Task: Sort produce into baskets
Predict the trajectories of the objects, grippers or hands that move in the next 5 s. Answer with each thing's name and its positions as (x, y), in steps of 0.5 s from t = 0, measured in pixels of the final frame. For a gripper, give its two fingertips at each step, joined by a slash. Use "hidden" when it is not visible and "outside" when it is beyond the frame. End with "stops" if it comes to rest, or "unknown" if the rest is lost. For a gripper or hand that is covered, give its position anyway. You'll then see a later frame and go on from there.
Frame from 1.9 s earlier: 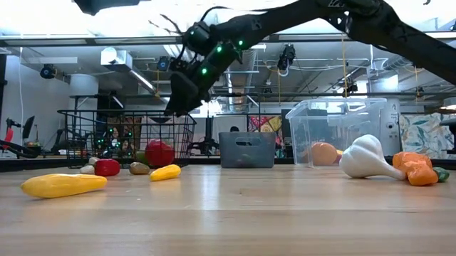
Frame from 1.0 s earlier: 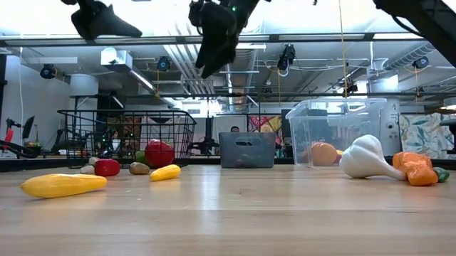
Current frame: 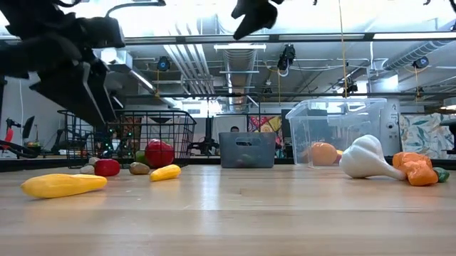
small red pepper: (107, 168) (107, 168) (107, 168) (107, 168) (107, 168) (108, 167) (110, 165) (139, 117) (165, 13) hidden hidden
robot's left gripper: (112, 121)/(100, 127) (112, 132)/(104, 146) (112, 151)/(107, 164) (110, 157)/(106, 169) (109, 162)/(105, 171) (108, 163)/(106, 168) (111, 160)/(109, 164) (139, 110)/(136, 110) (164, 10)/(161, 1) outside outside
robot's right gripper: (235, 20)/(236, 39) (251, 35)/(253, 52) (246, 32)/(248, 49) (246, 34)/(248, 50) (246, 34)/(248, 50) (246, 34)/(248, 51) (245, 30)/(247, 46) (223, 8)/(224, 19) outside outside outside

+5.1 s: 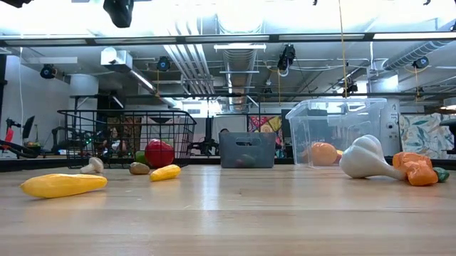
small red pepper: hidden hidden hidden hidden (203, 12) (225, 59) (242, 103) (246, 124) (244, 132) hidden hidden
robot's left gripper: outside outside outside outside outside (152, 19)/outside (152, 20)/outside (152, 21)/outside (151, 25)/outside (146, 40)/(143, 15) (160, 57)/(162, 34)
robot's right gripper: outside outside outside outside outside (212, 67)/(220, 69) (241, 103)/(249, 106) (240, 127)/(247, 127) (236, 128)/(245, 128) (228, 110)/(238, 111) (234, 68)/(241, 72)

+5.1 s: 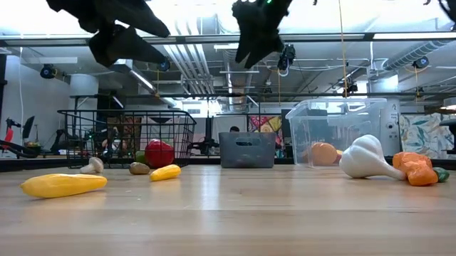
small yellow corn cob: (165, 173) (165, 173) (165, 173) (164, 165) (165, 145) (169, 88) (172, 3) (179, 2) (181, 3) (180, 7) (214, 27)
robot's left gripper: (163, 59)/(166, 37) (163, 116)/(173, 111) (165, 161)/(176, 167) (161, 172)/(172, 180) (166, 173)/(168, 176) (180, 85)/(180, 85) outside outside outside outside (176, 15)/outside
robot's right gripper: (239, 62)/(247, 67) (261, 47)/(269, 54) (257, 46)/(265, 54) (257, 48)/(264, 56) (258, 49)/(265, 56) (251, 49)/(258, 56) (221, 11)/(225, 26) (176, 7)/(183, 25) (171, 5)/(178, 21) (174, 12)/(174, 12) (200, 35)/(200, 36)

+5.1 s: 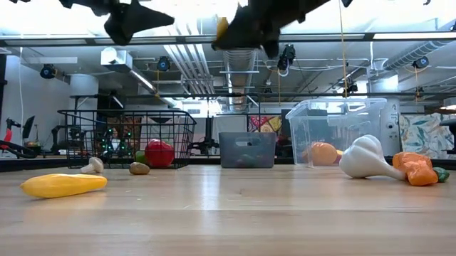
small yellow corn cob: (222, 32) (235, 69) (242, 92) (244, 141) hidden hidden hidden hidden hidden hidden hidden
robot's left gripper: (171, 18)/outside (163, 33)/(160, 11) (149, 55)/(148, 36) (148, 57)/(147, 39) (140, 57)/(136, 35) (84, 53)/(70, 20) outside outside outside outside outside
robot's right gripper: (215, 51)/(215, 52) (246, 92)/(247, 92) (246, 108)/(247, 108) (245, 110)/(250, 110) (240, 103)/(245, 103) (233, 84)/(238, 85) (231, 82)/(237, 83) (230, 80)/(235, 82) stops

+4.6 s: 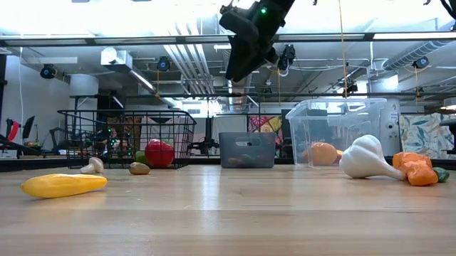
green bell pepper: hidden hidden hidden hidden hidden hidden hidden hidden hidden (137, 41) (177, 30)
robot's left gripper: outside outside outside outside outside outside outside outside outside (95, 24)/(95, 24) (160, 21)/(160, 21)
robot's right gripper: (229, 79)/(235, 81) (229, 78)/(234, 81) (229, 78)/(234, 81) (229, 78)/(234, 80) (229, 78)/(234, 80) (229, 78)/(234, 80) (228, 78)/(234, 80) (229, 78)/(234, 81) (203, 64)/(207, 67) (228, 59)/(231, 62) (281, 38)/(285, 41)

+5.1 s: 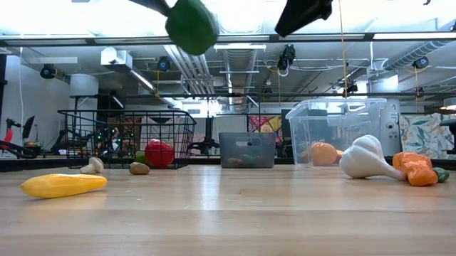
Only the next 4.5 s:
green bell pepper: (192, 26) (203, 30) (206, 30) (209, 30) (202, 59) (188, 106) (175, 153) stops
robot's left gripper: (172, 15)/(172, 15) (181, 22)/(181, 22) (185, 24)/(185, 24) (187, 22)/(187, 22) (187, 21)/(187, 21) (189, 21)/(186, 21) (159, 74)/(154, 74) (140, 113)/(136, 114) (142, 128)/(138, 129) (144, 127)/(140, 127)
robot's right gripper: (277, 33)/(280, 36) (256, 7)/(256, 15) outside/(233, 16) (215, 25)/(221, 40) (212, 33)/(217, 46) (213, 32)/(218, 45) (216, 86)/(218, 92) (181, 125)/(190, 128) (182, 148)/(192, 147) (177, 155)/(188, 155)

